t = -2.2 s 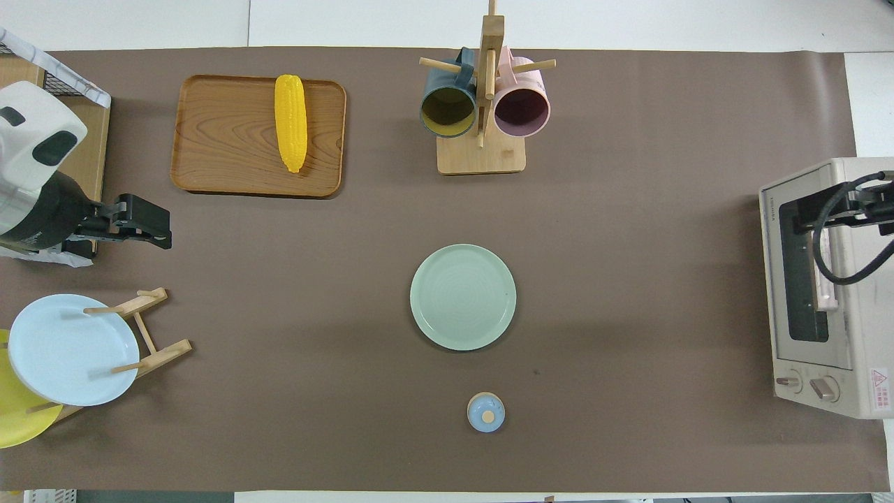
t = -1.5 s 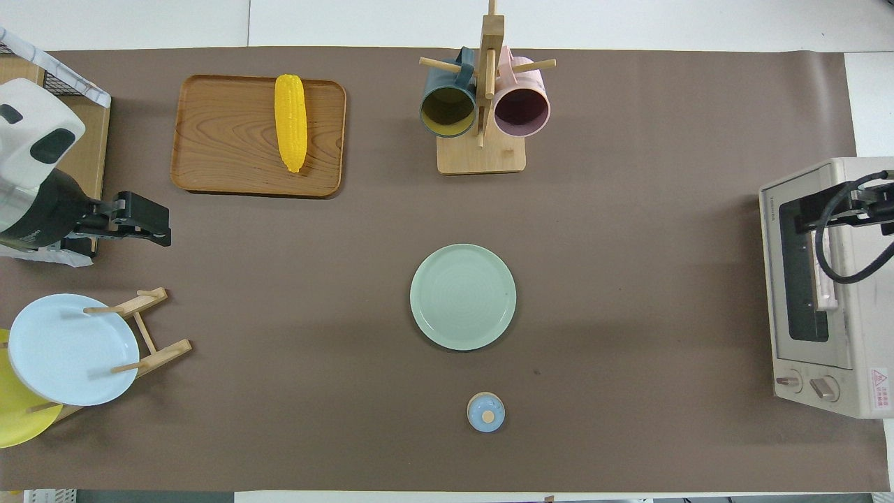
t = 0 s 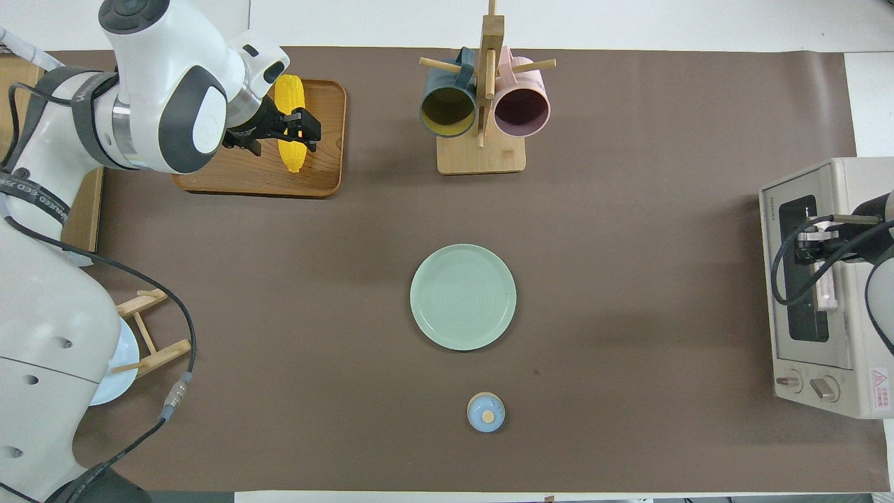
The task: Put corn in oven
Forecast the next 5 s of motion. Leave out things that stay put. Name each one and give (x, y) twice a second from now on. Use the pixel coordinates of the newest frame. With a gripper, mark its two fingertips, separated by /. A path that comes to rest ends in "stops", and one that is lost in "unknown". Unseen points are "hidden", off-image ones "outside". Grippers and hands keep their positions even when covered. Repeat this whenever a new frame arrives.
yellow corn cob: (291, 123) (291, 123) (291, 123) (290, 123) (284, 124) (276, 119) (317, 167) (394, 249) (466, 310) stops
oven door with glass window: (806, 265) (806, 265) (806, 265) (806, 265) (798, 266) (780, 268) (758, 270) (740, 271) (732, 273) (727, 274) (725, 274)
robot's left gripper: (308, 140)/(257, 145) (305, 121)/(255, 124) (308, 115)/(261, 119) (305, 117)/(259, 120) (300, 118)/(266, 120) (292, 110)/(266, 113) (307, 141)/(277, 147) (429, 240)/(398, 247) (488, 298)/(459, 302) (488, 299)/(461, 303) (490, 294)/(452, 300)
robot's right gripper: (801, 254)/(800, 254) (804, 255)/(804, 255) (815, 257)/(815, 257) (823, 257)/(823, 257) (810, 257)/(810, 257) (776, 257)/(776, 257) (726, 257)/(725, 257) (695, 256)/(695, 256) (681, 257)/(680, 257) (672, 258)/(672, 258) (668, 259)/(668, 259)

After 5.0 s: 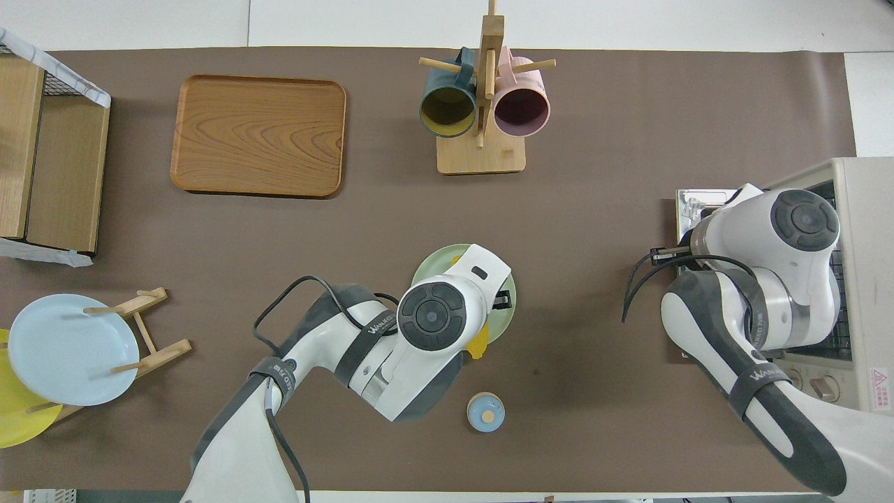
yellow corn cob: (467, 306) (457, 299) (461, 298) (460, 298) (460, 298) (460, 298) (460, 298) (460, 298) (462, 297) (482, 288) (561, 260)
light green plate: (462, 296) (462, 296) (462, 296) (462, 296) (462, 296) (462, 296) (462, 296) (462, 296) (465, 295) (479, 289) (554, 262)
robot's left gripper: (490, 295)/(454, 301) (446, 256)/(394, 270) (295, 217)/(236, 232) (206, 258)/(135, 264) (172, 284)/(94, 287) (182, 254)/(107, 259) (182, 247)/(107, 251) (182, 245)/(107, 250) (181, 245)/(106, 250) (182, 240)/(108, 245) (186, 238)/(112, 243)
robot's right gripper: (669, 259)/(668, 259) (659, 257)/(658, 257) (662, 234)/(635, 238) (655, 232)/(600, 243) (564, 234)/(504, 237) (435, 264)/(381, 267) (421, 284)/(370, 290) (431, 298)/(404, 304) (433, 304)/(411, 309) (426, 306)/(424, 306) (493, 267)/(491, 268)

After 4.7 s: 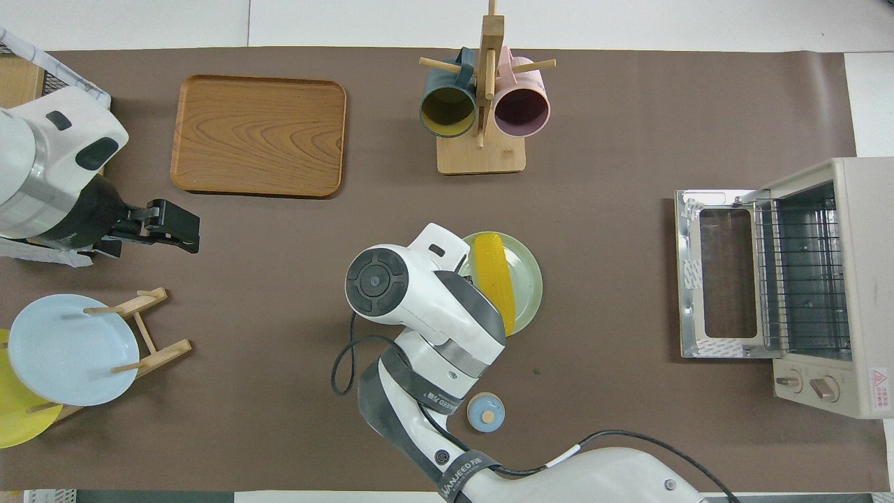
yellow corn cob: (493, 284) (602, 246) hidden hidden hidden hidden hidden hidden hidden hidden hidden
light green plate: (487, 285) (594, 247) hidden hidden hidden hidden hidden hidden hidden hidden hidden
robot's right gripper: (444, 294)/(443, 295) (549, 252)/(548, 253) (666, 263)/(664, 264) (715, 266)/(713, 266) (730, 271)/(728, 271) (749, 277)/(747, 277) (751, 283)/(749, 283) (752, 286)/(745, 287) (762, 281)/(742, 286) (773, 262)/(741, 271) (685, 256)/(674, 258)

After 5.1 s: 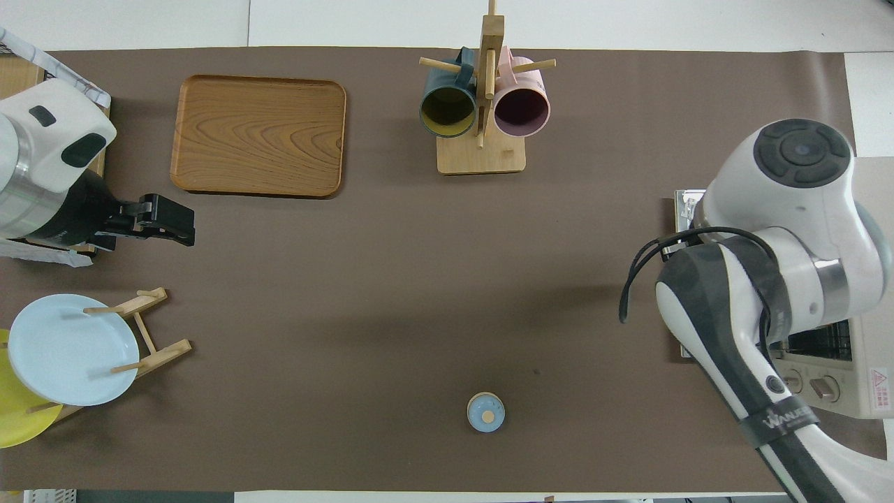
light green plate: hidden (802, 272) (802, 272) (802, 272) (802, 272) (809, 272) hidden hidden (847, 271) stops
oven door with glass window: (725, 274) (725, 274) (725, 274) (725, 274) (725, 274) (730, 272) (785, 267) (806, 265) stops
robot's right gripper: (660, 259)/(658, 260) (647, 269)/(646, 269) (651, 277)/(650, 277) (666, 275)/(665, 275) (670, 275)/(670, 275) (681, 273)/(680, 273) (759, 259)/(758, 259) (820, 255)/(818, 256) (842, 249)/(830, 252) (854, 245)/(811, 252) (874, 239)/(803, 248)

